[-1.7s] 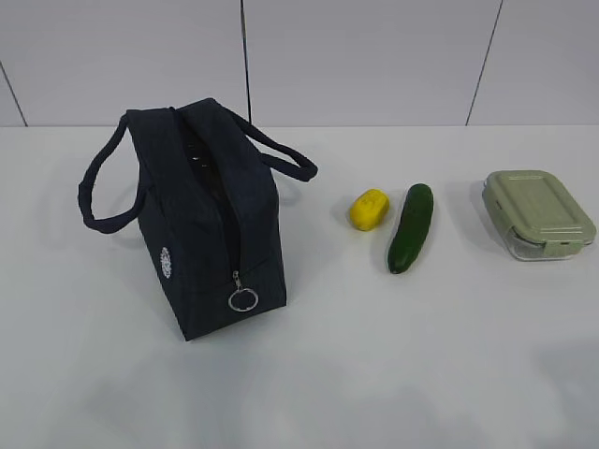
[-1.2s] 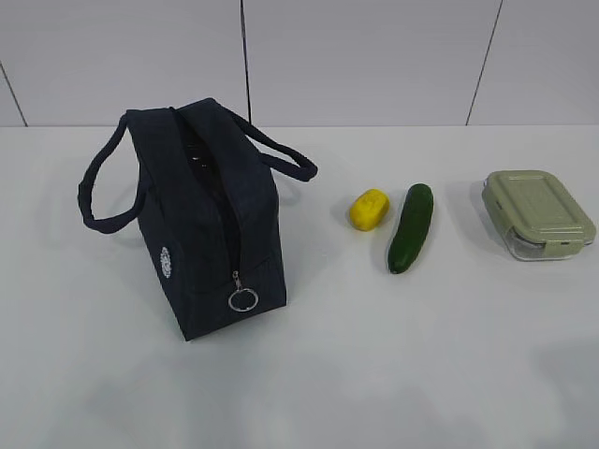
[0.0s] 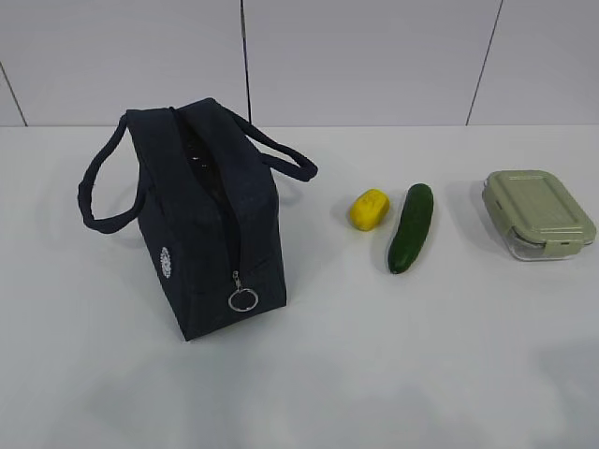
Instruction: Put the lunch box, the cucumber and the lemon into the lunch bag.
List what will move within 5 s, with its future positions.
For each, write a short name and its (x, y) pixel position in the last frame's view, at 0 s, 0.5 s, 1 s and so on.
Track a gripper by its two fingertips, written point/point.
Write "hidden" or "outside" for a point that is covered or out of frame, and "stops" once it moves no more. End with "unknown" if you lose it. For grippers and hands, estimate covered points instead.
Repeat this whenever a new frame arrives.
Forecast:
robot's right gripper: outside outside outside outside (571, 36)/outside (597, 127)/outside (592, 199)/outside (579, 192)/(594, 210) (576, 178)/(589, 196) (572, 181)/(585, 200) (569, 179)/(581, 199)

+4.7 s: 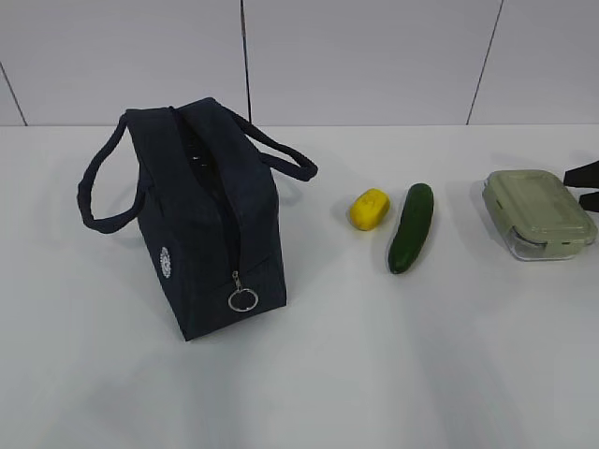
robot's right gripper: (570, 181)/(583, 200) (568, 180)/(580, 199) (561, 189)/(574, 210) (543, 193)/(557, 212) stops

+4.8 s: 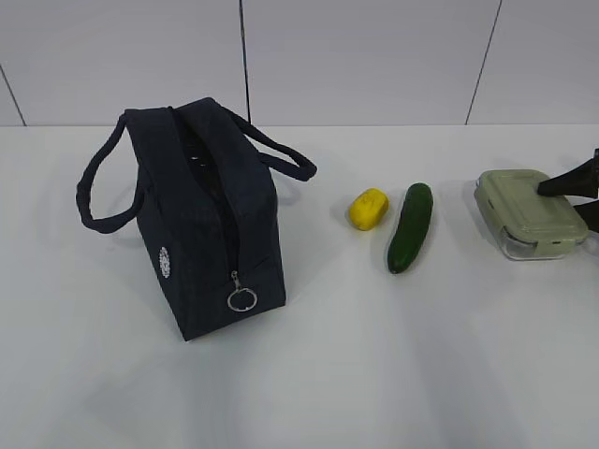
green-lidded lunch box: (532, 214) (531, 214) (530, 214) (527, 213) (524, 211) (522, 210) (521, 209) (521, 208) (522, 206) (521, 199) (512, 181)
robot's right gripper: (544, 193)/(555, 216) (544, 193)/(555, 216) (544, 194)/(555, 217) (544, 196)/(554, 216) (544, 196)/(554, 216) (544, 196)/(553, 215) (544, 196)/(552, 214) (544, 195)/(552, 213) (547, 191)/(556, 209) (548, 182)/(557, 201) (534, 162)/(544, 181)

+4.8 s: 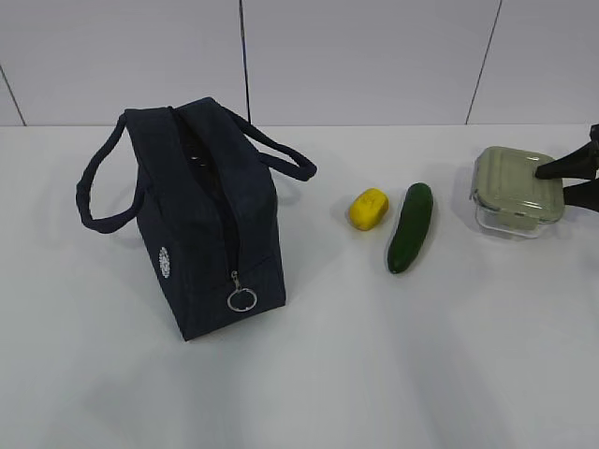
green-lidded lunch box: (517, 192) (505, 164) (492, 136) (460, 118) (415, 106) (369, 93) (334, 93) (311, 91) (285, 80) (268, 73) (262, 75)
robot's left gripper: outside outside outside outside/(7, 128) (105, 147)/(129, 124) (169, 182)/(193, 164) (172, 182)/(194, 165) (150, 177)/(170, 160) (150, 175)/(168, 159) (150, 163)/(168, 147) (164, 183)/(180, 167)
robot's right gripper: (540, 174)/(550, 193) (538, 142)/(547, 161) (518, 112)/(527, 132) (490, 87)/(499, 108) (445, 74)/(453, 96) (390, 68)/(399, 91) (348, 73)/(358, 96) (338, 69)/(348, 94) (303, 54)/(314, 79) (297, 47)/(308, 74) (288, 49)/(300, 75)

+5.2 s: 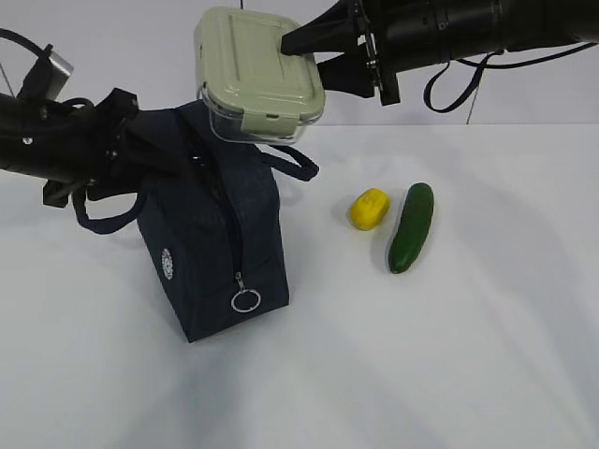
navy lunch bag: (209, 219) (217, 220) (224, 222) (229, 222) (228, 222) (207, 224) (183, 234) (183, 240) (188, 240) stops
green-lidded lunch box: (259, 76) (250, 110) (246, 144) (259, 172) (256, 186) (217, 213) (194, 232) (195, 239) (201, 245) (206, 250) (205, 251)
robot's left gripper: (170, 181)/(180, 170) (181, 176)/(181, 176) (184, 175)/(184, 175) (186, 171)/(186, 171) (187, 170)/(187, 170) (185, 171)/(185, 171) (192, 174)/(192, 174) (196, 176)/(196, 176) (193, 179)/(193, 179) (187, 184)/(187, 184) (184, 198)/(184, 198)
robot's right gripper: (287, 49)/(298, 76) (273, 67)/(286, 91) (272, 123)/(286, 142) (278, 137)/(294, 152) (269, 166)/(286, 179) (220, 181)/(239, 188) (194, 192)/(214, 192) (192, 200)/(210, 197) (186, 198)/(206, 195) (252, 175)/(272, 166) (328, 144)/(353, 141)

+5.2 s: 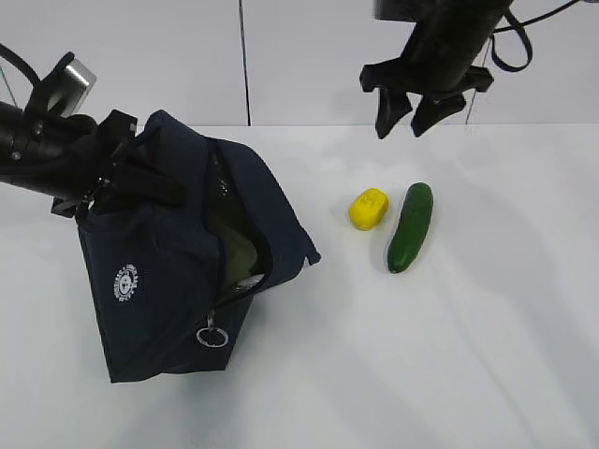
navy lunch bag: (188, 246) (189, 246) (189, 246) (189, 246) (190, 247) (190, 247) (190, 247) (190, 247) (191, 245) (193, 237) (198, 233)
green cucumber: (411, 228) (411, 228) (411, 228) (411, 228) (411, 228) (411, 228) (412, 228) (404, 206) (344, 131) (255, 133) (243, 177)
robot's left gripper: (184, 200)/(184, 200) (187, 198)/(187, 198) (188, 196)/(188, 196) (189, 197)/(189, 197) (190, 199)/(190, 199) (190, 199)/(190, 199) (190, 199)/(190, 199) (190, 199)/(190, 199) (189, 196)/(189, 196) (192, 175)/(192, 175) (195, 157)/(195, 157)
robot's right gripper: (380, 135)/(410, 134) (407, 162)/(439, 163) (412, 185)/(444, 187) (411, 194)/(442, 197) (409, 198)/(440, 201) (405, 203)/(443, 210) (400, 216)/(434, 223) (399, 194)/(425, 198) (321, 110)/(343, 120) (238, 116)/(261, 126) (217, 152)/(242, 162)

